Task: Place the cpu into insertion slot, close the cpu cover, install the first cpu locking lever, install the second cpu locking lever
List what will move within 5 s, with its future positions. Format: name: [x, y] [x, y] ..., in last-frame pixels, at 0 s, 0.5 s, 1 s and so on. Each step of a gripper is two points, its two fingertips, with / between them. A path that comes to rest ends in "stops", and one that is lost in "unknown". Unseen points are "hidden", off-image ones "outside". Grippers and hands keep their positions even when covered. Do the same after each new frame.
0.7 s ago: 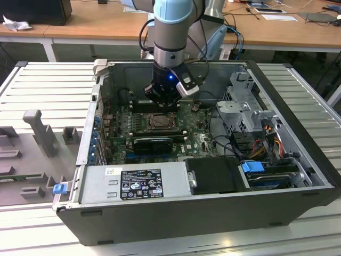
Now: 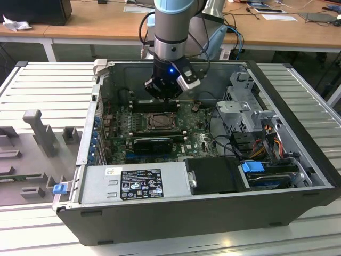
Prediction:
gripper: [165, 108]/[165, 108] [165, 109]/[165, 109] [166, 109]/[165, 109] [166, 110]/[165, 110] [166, 109]/[166, 109] [166, 104]/[166, 104] [167, 105]/[166, 105] [167, 113]/[167, 113] [167, 121]/[167, 121] [163, 124]/[163, 124] [156, 125]/[156, 125]

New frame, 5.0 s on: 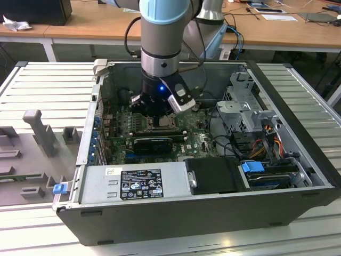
metal CPU locking lever: [160, 123] [161, 125] [161, 126] [161, 127] [161, 129] stops
gripper: [156, 125]/[156, 125] [155, 129]/[155, 129] [154, 129]/[154, 129] [150, 130]/[149, 130] [149, 131]/[149, 131] [149, 132]/[148, 132] [148, 131]/[148, 131] [148, 131]/[147, 131] [147, 131]/[147, 131] stops

